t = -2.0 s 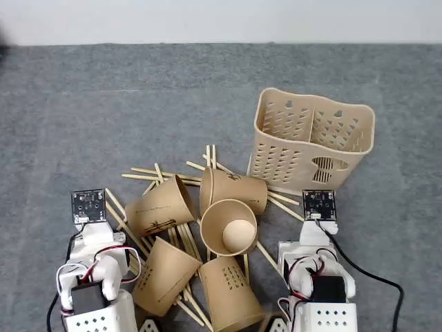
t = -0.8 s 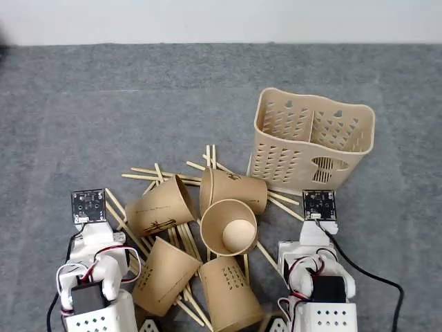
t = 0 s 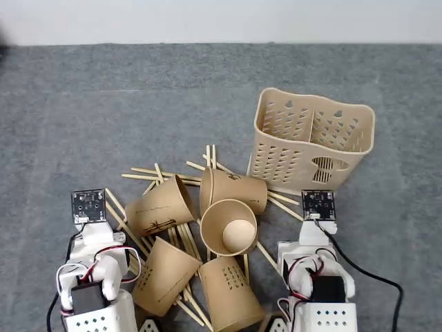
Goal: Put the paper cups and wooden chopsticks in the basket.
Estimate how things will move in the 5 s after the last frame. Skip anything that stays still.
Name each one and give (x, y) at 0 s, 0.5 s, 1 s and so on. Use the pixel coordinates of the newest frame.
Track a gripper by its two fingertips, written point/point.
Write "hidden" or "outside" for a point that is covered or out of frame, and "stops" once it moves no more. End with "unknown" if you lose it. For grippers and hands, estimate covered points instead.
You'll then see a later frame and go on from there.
brown paper cup: (230, 228) (230, 228) (230, 228) (230, 228) (230, 228) (223, 223) (236, 173) (297, 125) (332, 125) (347, 125) (347, 125)
right gripper: (298, 250)/(303, 250) (301, 238)/(307, 238) (282, 231)/(294, 228) (264, 225)/(280, 219) (245, 219)/(267, 209) (246, 213)/(251, 211) (263, 166)/(269, 165) (327, 127)/(333, 127) (359, 130)/(364, 131) (364, 133)/(379, 135) (352, 135)/(381, 138)

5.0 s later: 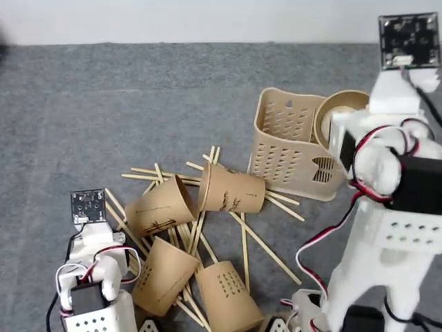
brown paper cup: (347, 125) (343, 129) (340, 132) stops
brown paper cup: (164, 275) (164, 275) (164, 275) (164, 275) (164, 275) (164, 275) (164, 275) (165, 272) (170, 254) (174, 212) (214, 148)
left gripper: (115, 239)/(109, 239) (115, 239)/(109, 239) (115, 239)/(109, 239) (115, 239)/(109, 239) (115, 239)/(109, 239) (115, 239)/(109, 239) (115, 239)/(109, 239) (115, 239)/(109, 239) (115, 239)/(109, 239) (112, 236)/(107, 236) (101, 209)/(95, 210)
right gripper: (352, 135)/(381, 138) (338, 120)/(367, 123) (281, 134)/(308, 130) (242, 181)/(266, 170) (223, 230)/(243, 214) (199, 266)/(214, 246) (184, 266)/(199, 248) (175, 263)/(187, 248) (185, 247)/(192, 239) (193, 209)/(198, 204) (237, 159)/(242, 154)

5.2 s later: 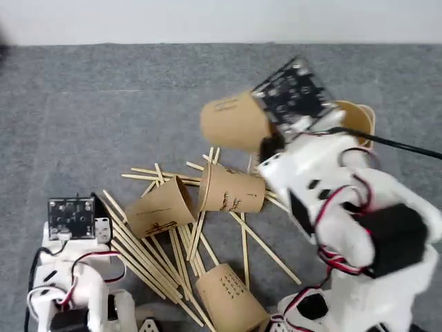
brown paper cup: (239, 120) (301, 111) (321, 113) (347, 116) (348, 124) (342, 128) stops
brown paper cup: (162, 208) (162, 208) (162, 208) (162, 208) (162, 208) (162, 208) (162, 208) (157, 207) (147, 203) (139, 201) (141, 217)
left gripper: (94, 193)/(88, 194) (131, 184)/(126, 184) (139, 170)/(134, 168) (146, 174)/(135, 170) (152, 175)/(132, 169) (168, 181)/(142, 173) (186, 195)/(162, 183) (186, 202)/(161, 190) (177, 195)/(149, 185) (169, 188)/(138, 181) (154, 194)/(140, 188)
right gripper: (264, 138)/(269, 134) (323, 124)/(328, 122) (340, 124)/(346, 122) (363, 119)/(369, 114) (356, 123)/(384, 100) (347, 129)/(407, 96) (346, 149)/(419, 126) (343, 165)/(413, 140) stops

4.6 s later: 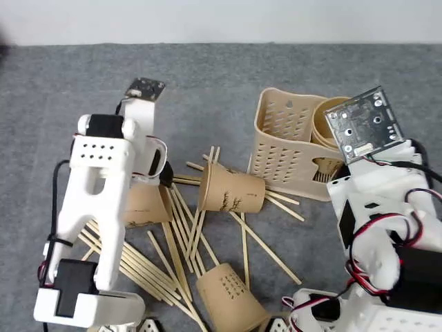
brown paper cup: (139, 201) (141, 221) (147, 201) (155, 145) (237, 116) (320, 87) (367, 108) (358, 109) (345, 114) (343, 120) (343, 120)
left gripper: (168, 187)/(137, 180) (151, 196)/(141, 190) (153, 181)/(148, 178) (156, 131)/(151, 129) (231, 94)/(226, 91) (306, 56)/(301, 53) (360, 77)/(355, 73) (350, 88)/(344, 83) (339, 92)/(318, 82) (281, 71)/(249, 60) (177, 83)/(145, 79)
right gripper: (344, 166)/(414, 140) (344, 166)/(414, 140) (349, 167)/(422, 143) (398, 193)/(441, 192) outside outside outside outside outside (399, 221)/(441, 239) (365, 215)/(410, 221)

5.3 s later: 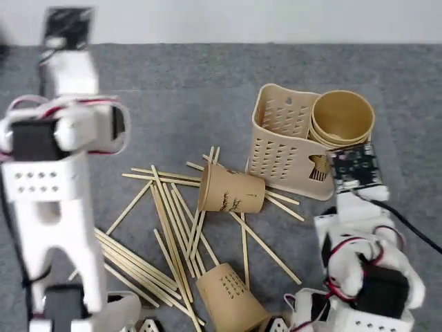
brown paper cup: (231, 190) (231, 190) (231, 190) (231, 190) (231, 212) (244, 237) (259, 258) (265, 265) (270, 270) stops
brown paper cup: (231, 302) (231, 302) (231, 302) (231, 302) (228, 304) (227, 305) stops
left gripper: (110, 111)/(79, 111) (77, 174)/(52, 181) (87, 207)/(64, 216) (89, 210)/(66, 218) stops
right gripper: (331, 210)/(378, 203) (275, 211)/(315, 197) (213, 191)/(244, 173) (205, 193)/(235, 175) (208, 193)/(225, 183) (206, 186)/(222, 175) (207, 187)/(225, 172) (231, 227)/(249, 212) (250, 262)/(267, 245) (246, 270)/(260, 252) (246, 283)/(260, 267)

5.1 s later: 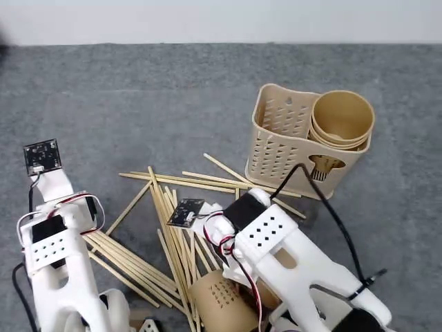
brown paper cup: (268, 272) (264, 269) (251, 266) (235, 263) (232, 256) (229, 250) (228, 246) (226, 246) (215, 245) (218, 233) (227, 208)
brown paper cup: (223, 307) (223, 307) (218, 309) (211, 312) stops
right gripper: (246, 286)/(260, 270) (243, 279)/(252, 270) (238, 266)/(243, 261) (229, 258)/(235, 251) (219, 260)/(227, 251) (210, 263)/(219, 250) (203, 257)/(217, 240) (206, 252)/(216, 240) (213, 244)/(219, 238) (234, 213)/(239, 208) (242, 187)/(247, 183)

